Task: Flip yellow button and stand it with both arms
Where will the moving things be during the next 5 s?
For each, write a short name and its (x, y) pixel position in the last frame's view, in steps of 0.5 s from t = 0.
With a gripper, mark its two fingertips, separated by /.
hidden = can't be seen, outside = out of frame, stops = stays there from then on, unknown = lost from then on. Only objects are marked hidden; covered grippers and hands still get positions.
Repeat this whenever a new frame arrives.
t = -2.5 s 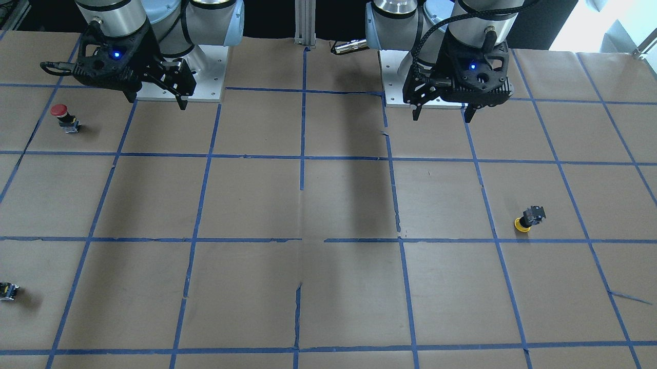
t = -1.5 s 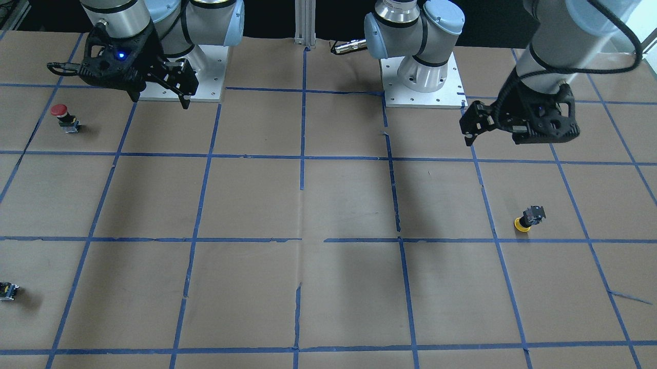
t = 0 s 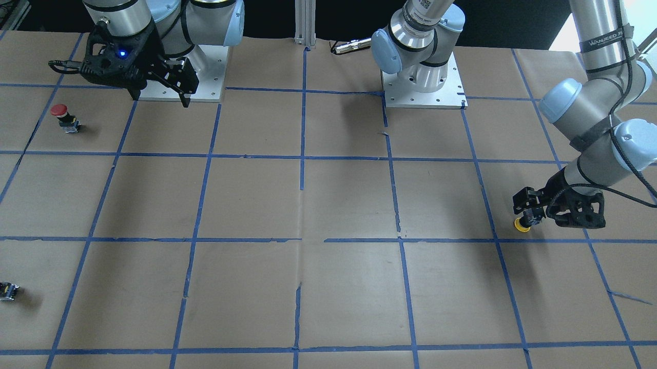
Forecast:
yellow push button: (530, 218) (517, 221) (498, 222) (398, 205) (319, 171) (276, 141) (258, 115) (241, 91) stops
robot's left gripper: (548, 212)/(515, 210) (536, 216)/(523, 215) (498, 215)/(486, 212) (411, 202)/(403, 197) (324, 174)/(321, 165) (286, 139)/(288, 129) (265, 109)/(271, 96) (253, 99)/(259, 84) (249, 97)/(255, 82) stops
robot's right gripper: (185, 103)/(140, 97) (186, 103)/(140, 96) (186, 103)/(141, 97) (188, 104)/(143, 98) (189, 107)/(153, 99) (186, 101)/(171, 96) (193, 98)/(187, 92) (216, 91)/(207, 87) (219, 77)/(211, 78) (222, 82)/(215, 82) (224, 85)/(220, 85)

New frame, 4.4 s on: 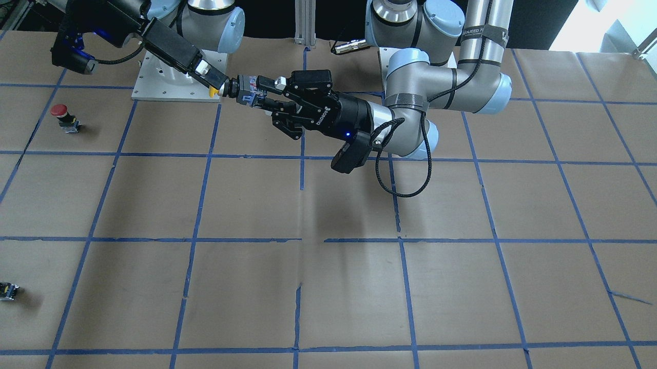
yellow push button: (236, 89) (236, 89) (228, 86) (203, 93) (157, 112) (98, 133) (62, 152) (49, 169) (37, 186) (32, 194) (33, 193)
robot's left gripper: (248, 97)/(255, 82) (248, 96)/(255, 81) (247, 102)/(265, 60) (250, 96)/(255, 45) (287, 131)/(257, 87) (356, 160)/(313, 145) (420, 142)/(371, 140) (448, 120)/(398, 118) (449, 119)/(399, 116) (451, 117)/(401, 114) (453, 116)/(404, 113)
robot's right gripper: (221, 81)/(214, 81) (225, 85)/(220, 85) (221, 85)/(217, 85) (187, 96)/(182, 96) (147, 111)/(139, 112) (94, 128)/(76, 133) (54, 153)/(33, 160) (38, 177)/(18, 186) (30, 190)/(11, 199) (37, 189)/(18, 198) (38, 187)/(20, 197)

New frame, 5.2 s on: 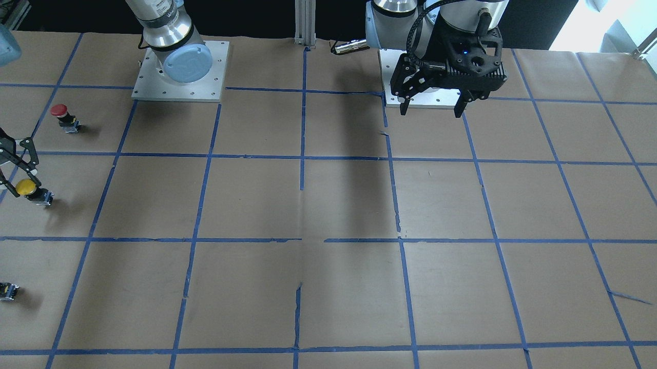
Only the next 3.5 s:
robot's right gripper: (38, 187)/(20, 196) (44, 181)/(14, 196) (36, 167)/outside (36, 148)/outside (67, 128)/(26, 126) (175, 111)/(131, 101) (194, 97)/(149, 87) (183, 93)/(137, 82)

